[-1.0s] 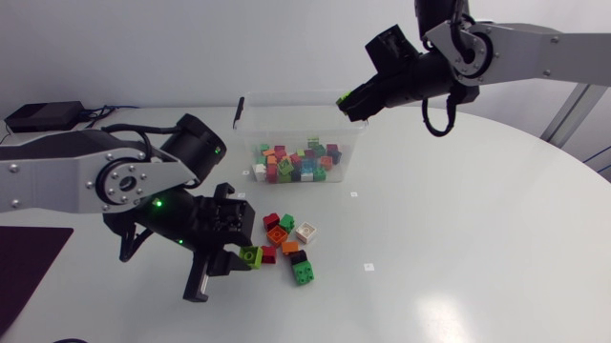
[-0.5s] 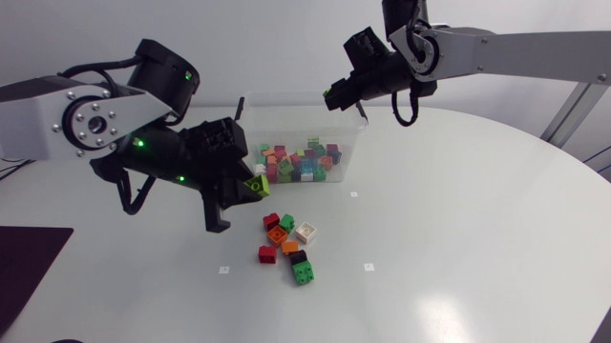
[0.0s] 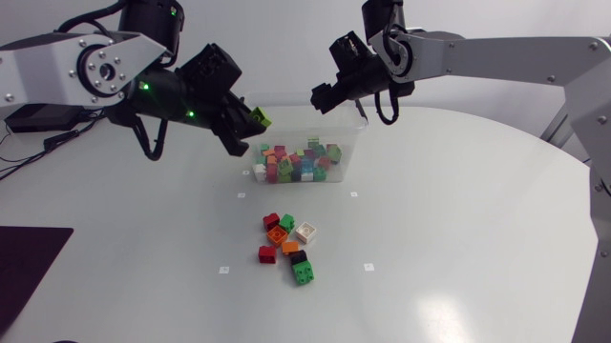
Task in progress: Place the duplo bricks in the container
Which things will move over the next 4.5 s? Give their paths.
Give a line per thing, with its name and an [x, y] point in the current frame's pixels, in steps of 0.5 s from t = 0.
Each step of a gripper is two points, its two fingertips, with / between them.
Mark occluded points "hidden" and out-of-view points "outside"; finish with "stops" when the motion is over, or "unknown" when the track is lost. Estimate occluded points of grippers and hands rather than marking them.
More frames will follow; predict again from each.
lime green duplo brick: [259, 119] [273, 95] [279, 90] [276, 112] [270, 140] [267, 156] stops
lime green duplo brick: [334, 152] [331, 168] [330, 171] hidden hidden hidden hidden hidden [330, 171] [330, 171]
white duplo brick: [305, 232] [305, 232] [305, 232] hidden hidden hidden hidden hidden [326, 176] [325, 131]
robot's left gripper: [257, 123]/[264, 134] [270, 99]/[278, 106] [277, 91]/[286, 97] [245, 92]/[271, 110] [223, 130]/[243, 166] [239, 195]/[246, 238] [259, 232]/[259, 276] [266, 245]/[264, 287] [272, 254]/[270, 283] [270, 258]/[270, 268]
robot's right gripper: [310, 106]/[333, 94] [325, 110]/[354, 94] [323, 187]/[348, 162] [313, 236]/[333, 206] [303, 243]/[324, 216] [299, 243]/[318, 218] [306, 244]/[315, 232] [315, 228]/[323, 218] [330, 187]/[340, 179] [326, 136]/[336, 129]

